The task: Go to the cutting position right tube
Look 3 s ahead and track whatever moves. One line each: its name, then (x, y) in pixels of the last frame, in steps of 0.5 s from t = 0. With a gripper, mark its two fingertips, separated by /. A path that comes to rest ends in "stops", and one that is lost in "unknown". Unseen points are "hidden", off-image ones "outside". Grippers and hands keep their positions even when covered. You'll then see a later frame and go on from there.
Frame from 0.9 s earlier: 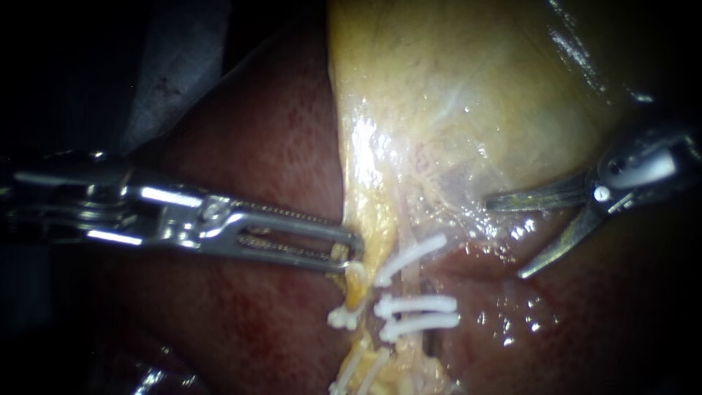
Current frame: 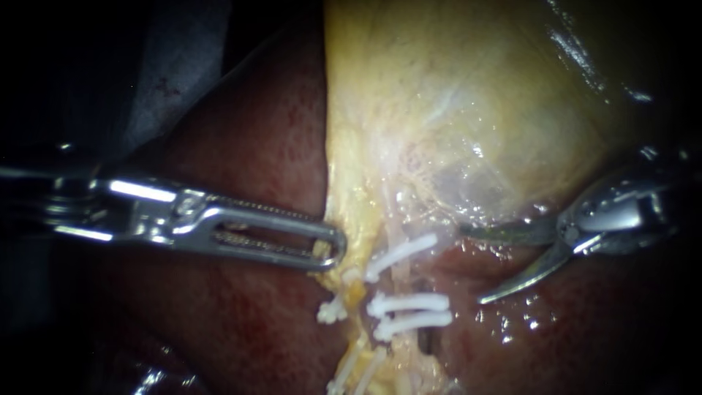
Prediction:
pale pink tube with white clips: (403, 287) (394, 286) (387, 285) stops
left gripper: (343, 239)/(341, 257) (326, 236)/(325, 255) (315, 235)/(314, 255) stops
right gripper: (461, 232)/(479, 302) (435, 249)/(451, 314) (408, 262)/(421, 325) (387, 268)/(393, 328) (376, 270)/(371, 323) (367, 280)/(360, 314) (360, 296)/(356, 304)

